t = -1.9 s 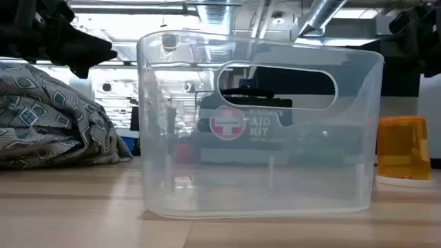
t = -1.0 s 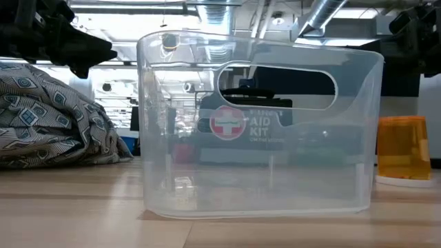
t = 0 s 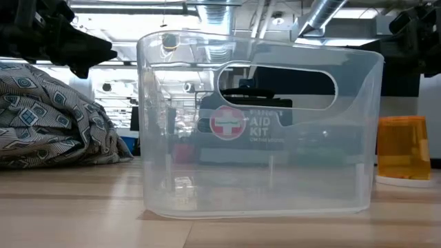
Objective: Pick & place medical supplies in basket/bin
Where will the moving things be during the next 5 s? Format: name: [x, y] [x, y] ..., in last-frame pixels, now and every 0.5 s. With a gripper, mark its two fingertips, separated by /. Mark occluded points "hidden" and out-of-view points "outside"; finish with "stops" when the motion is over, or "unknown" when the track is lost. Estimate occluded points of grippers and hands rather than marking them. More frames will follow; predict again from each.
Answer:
patterned gray cloth: [56, 116] [56, 116] [56, 116] [56, 116] [56, 116] [56, 116] [56, 116] [56, 116] [61, 111] [86, 88] [111, 66]
robot's left gripper: [117, 54]/[112, 47] [117, 24]/[112, 10] [112, 8]/outside outside outside outside outside [110, 16]/[101, 2] [72, 37]/[50, 20] [58, 106]/[41, 101] [75, 107]/[74, 106]
robot's right gripper: [351, 55]/[340, 68] [351, 55]/[340, 68] [351, 55]/[340, 68] [348, 32]/[339, 58] [355, 4]/[343, 33] outside/[347, 21] outside outside outside outside outside

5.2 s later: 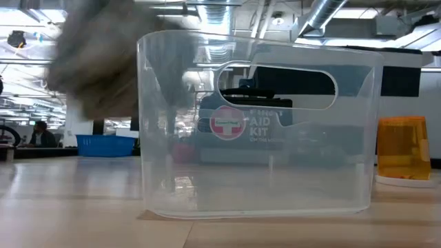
patterned gray cloth: [121, 56] [231, 7] [291, 19] hidden hidden hidden hidden hidden hidden hidden hidden
robot's left gripper: [133, 42]/[133, 40] outside [282, 11]/[283, 9] [282, 17]/[285, 12] outside [196, 14]/[200, 2] [154, 65]/[159, 52] [162, 105]/[172, 96] [166, 135]/[179, 134] [170, 151]/[184, 151] [175, 147]/[178, 147]

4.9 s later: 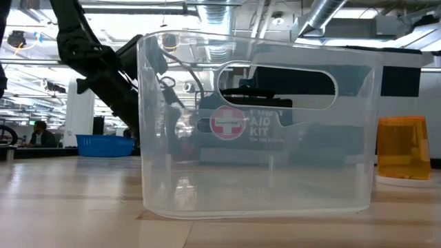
pink bandage roll: [182, 152] [176, 121] [133, 39] [197, 19] [242, 71] [233, 84] [235, 116] [237, 149] [231, 154] [225, 154] [227, 154]
robot's left gripper: [174, 151]/[180, 151] [157, 113]/[158, 113] [111, 43]/[108, 38] [179, 25]/[179, 19] [210, 72]/[212, 68] [196, 84]/[198, 81] [195, 85]/[198, 80] [193, 89]/[202, 74] [202, 73]/[210, 54] outside outside

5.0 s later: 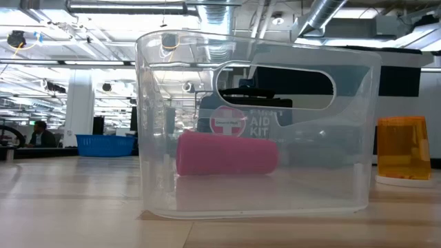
dark blue bandage roll: hidden hidden hidden hidden hidden hidden hidden hidden hidden [224, 1] [219, 28]
robot's right gripper: outside outside outside outside outside outside outside outside outside outside/[292, 2] [264, 14]/[271, 40]

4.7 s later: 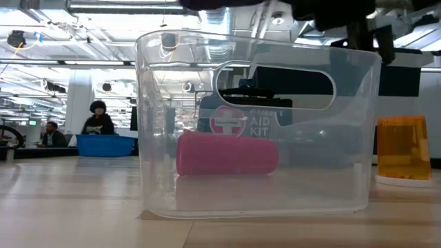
dark blue bandage roll: [224, 1] [217, 46] [209, 90] [205, 124] [201, 129] stops
robot's right gripper: outside/[278, 13] [259, 21]/[267, 46] [252, 17]/[269, 67] [247, 7]/[261, 51] [317, 64]/[329, 83] [340, 116]/[344, 114] [342, 122]/[351, 121] [340, 138]/[350, 137] [335, 147]/[344, 146] [331, 154]/[339, 153] [327, 163]/[331, 163]

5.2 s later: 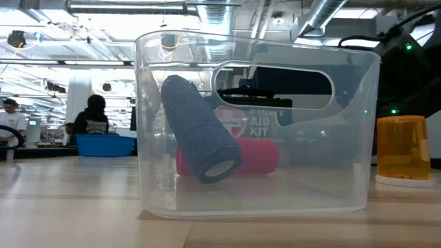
green bandage roll: [320, 154] [328, 146] [365, 101] [334, 40] [306, 14] [283, 21] [272, 56] [275, 129] [273, 130] stops
robot's right gripper: [325, 161]/[328, 161] [351, 157]/[353, 158] [382, 98]/[383, 99] outside outside/[357, 9] [332, 10]/[327, 26] outside/[310, 35] [263, 19]/[263, 54] [256, 81]/[256, 82] [266, 119]/[266, 119] [269, 125]/[269, 125]

